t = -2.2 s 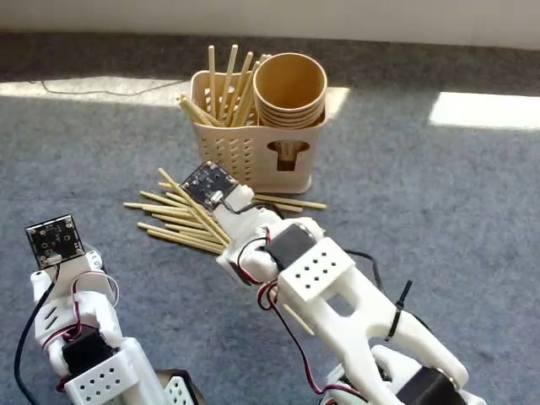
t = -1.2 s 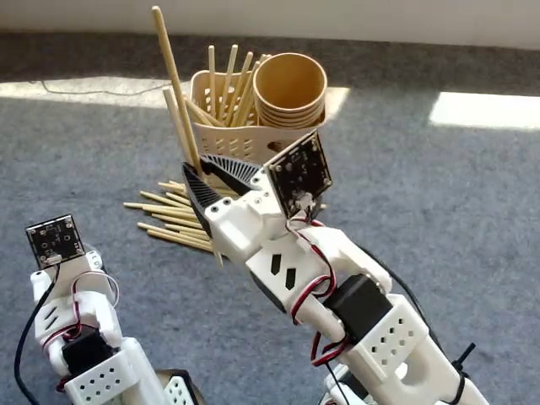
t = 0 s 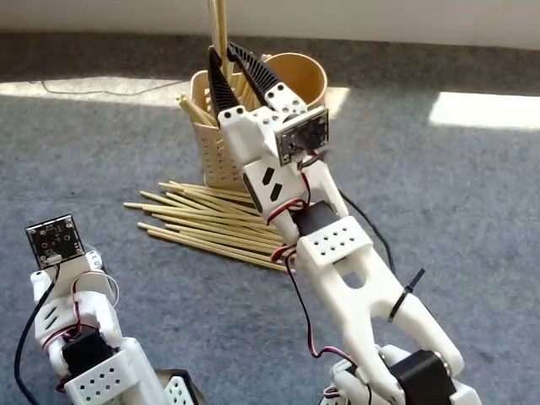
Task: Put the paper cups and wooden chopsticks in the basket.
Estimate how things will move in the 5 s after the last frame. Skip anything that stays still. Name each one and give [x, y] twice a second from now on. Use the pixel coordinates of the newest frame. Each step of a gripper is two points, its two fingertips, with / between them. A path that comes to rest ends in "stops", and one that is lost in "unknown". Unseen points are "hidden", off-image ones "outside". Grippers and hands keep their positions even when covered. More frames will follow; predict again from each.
wooden chopstick: [223, 44] [220, 63] [221, 116] stops
wooden chopstick: [219, 72] [216, 89] [219, 123] stops
wooden chopstick: [211, 243] [211, 243] [211, 243] [211, 243] [211, 243] [211, 243] [210, 244] [208, 249] [216, 261] [220, 265] [230, 259]
wooden chopstick: [220, 251] [220, 251] [220, 251] [220, 251] [220, 251] [220, 251] [220, 252] [217, 255] [218, 265] [222, 269] [230, 262]
right gripper: [211, 48]/[229, 44] [212, 76]/[227, 70] [215, 98]/[240, 84] [221, 118]/[246, 103] [218, 168]/[239, 152] [207, 225]/[226, 212] [212, 255]/[231, 239] [211, 262]/[228, 246] [217, 271]/[228, 257] [221, 272]/[228, 263] [226, 263]/[234, 255]

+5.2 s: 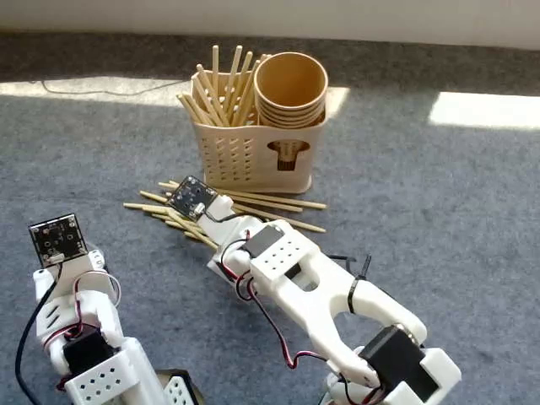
wooden chopstick: [234, 256] [239, 264] [242, 269] [247, 274] [248, 274] [237, 239] [224, 194] [219, 114] [229, 69] [239, 81] [245, 104]
wooden chopstick: [234, 259] [237, 268] [237, 272] [236, 277] stops
right gripper: [229, 260]/[236, 252] [234, 271]/[243, 262] [236, 273]/[247, 263] [239, 274]/[248, 265] [240, 273]/[247, 267] [231, 242]/[238, 236] [218, 203]/[227, 197] [214, 118]/[224, 114] [223, 66]/[234, 63] [225, 80]/[236, 75] [213, 120]/[228, 113]

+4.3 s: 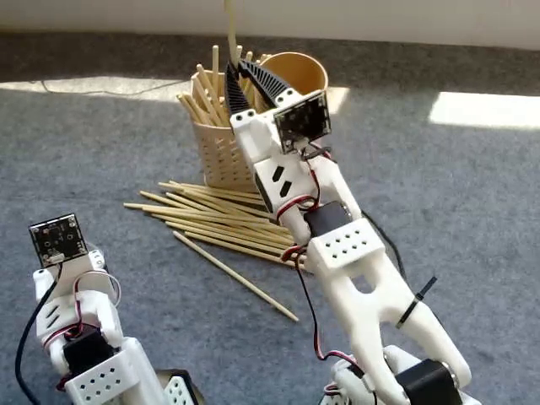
wooden chopstick: [236, 72] [242, 95] [248, 118] [254, 142] stops
wooden chopstick: [236, 277] [236, 277] [236, 277] [236, 277] [236, 277] [236, 277] [241, 282] [242, 262] [238, 222] [233, 146] [242, 79]
right gripper: [229, 63]/[240, 60] [217, 104]/[231, 98] [205, 145]/[223, 135] [193, 186]/[214, 173] [202, 219]/[221, 206] [211, 253]/[228, 238] [217, 270]/[229, 259] [219, 241]/[227, 234] [217, 189]/[227, 184] [221, 111]/[232, 108] [237, 34]/[249, 33]

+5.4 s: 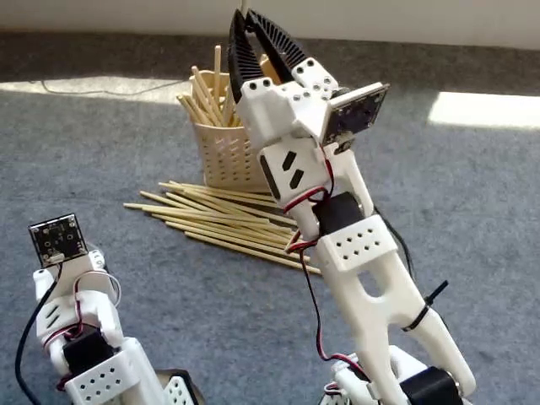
wooden chopstick: [242, 61] [241, 86] [232, 109] [220, 121] stops
wooden chopstick: [256, 254] [256, 254] [256, 254] [256, 254] [256, 254] [256, 254] [255, 256] [257, 262] [261, 265] [265, 256] [239, 187]
right gripper: [238, 10]/[249, 10] [235, 41]/[248, 36] [231, 65]/[247, 53] [230, 101]/[249, 85] [235, 165]/[253, 150] [234, 216]/[250, 200] [234, 256]/[246, 242] [236, 255]/[244, 247] [234, 252]/[240, 246] [218, 224]/[227, 219] [213, 158]/[223, 153]

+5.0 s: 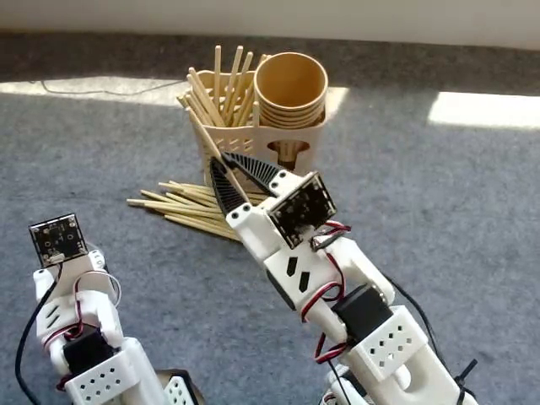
wooden chopstick: [239, 187] [240, 154] [241, 74] [231, 72] [228, 118] [228, 142] stops
wooden chopstick: [235, 237] [235, 237] [235, 237] [235, 237] [235, 237] [235, 237] [235, 237] [235, 237] [235, 237] [232, 242] [224, 253]
wooden chopstick: [226, 230] [226, 230] [226, 230] [226, 230] [226, 230] [226, 230] [226, 230] [226, 230] [226, 230] [230, 237] [238, 255]
wooden chopstick: [217, 219] [217, 219] [217, 219] [217, 219] [217, 219] [217, 219] [217, 219] [217, 219] [217, 219] [221, 227] [232, 247]
right gripper: [213, 158]/[223, 153] [214, 112]/[226, 107] [223, 40]/[235, 35] [212, 27]/[223, 24] [213, 36]/[230, 25] [208, 77]/[226, 63] [219, 167]/[238, 155] [228, 233]/[246, 220] [236, 246]/[252, 232] [244, 247]/[258, 233] [245, 258]/[256, 246]

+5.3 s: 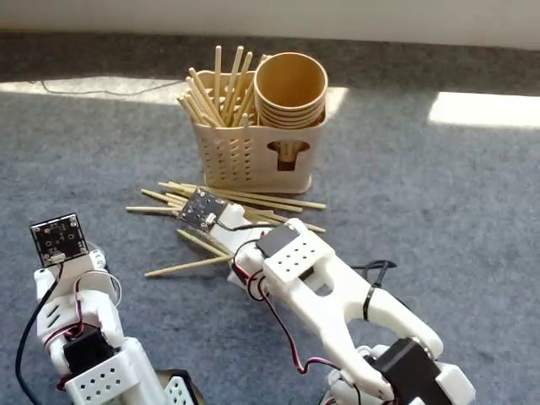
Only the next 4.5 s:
wooden chopstick: [219, 260] [216, 289] [216, 300] [216, 295] [218, 272] [220, 249] [222, 223] [225, 184] [209, 135] [221, 68]
right gripper: [246, 265]/[255, 255] [237, 270]/[251, 257] [223, 294]/[233, 277] [229, 303]/[236, 287] [228, 283]/[235, 270] [227, 263]/[234, 254] [225, 237]/[233, 231] [219, 187]/[229, 182] [198, 128]/[211, 124] [210, 52]/[222, 46]

